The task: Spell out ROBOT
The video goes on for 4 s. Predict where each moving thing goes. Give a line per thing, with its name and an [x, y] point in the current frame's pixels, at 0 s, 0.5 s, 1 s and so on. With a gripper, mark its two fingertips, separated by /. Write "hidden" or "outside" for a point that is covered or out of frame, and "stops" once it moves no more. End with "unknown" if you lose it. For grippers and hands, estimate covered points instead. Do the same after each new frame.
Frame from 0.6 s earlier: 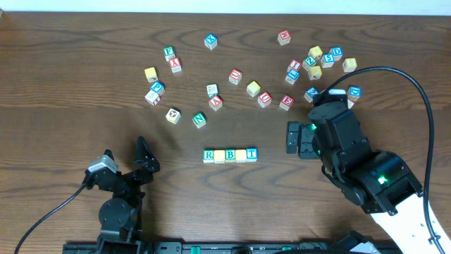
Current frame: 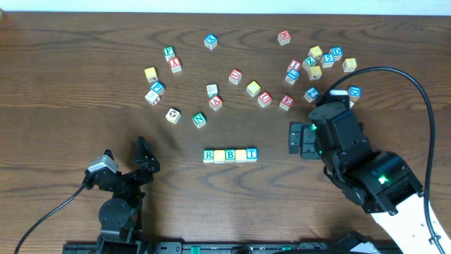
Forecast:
robot's right gripper: [293, 126]/[335, 126] [327, 123]/[369, 129] [343, 134]/[391, 124] [315, 142]/[355, 134] [307, 150]/[344, 142] stops

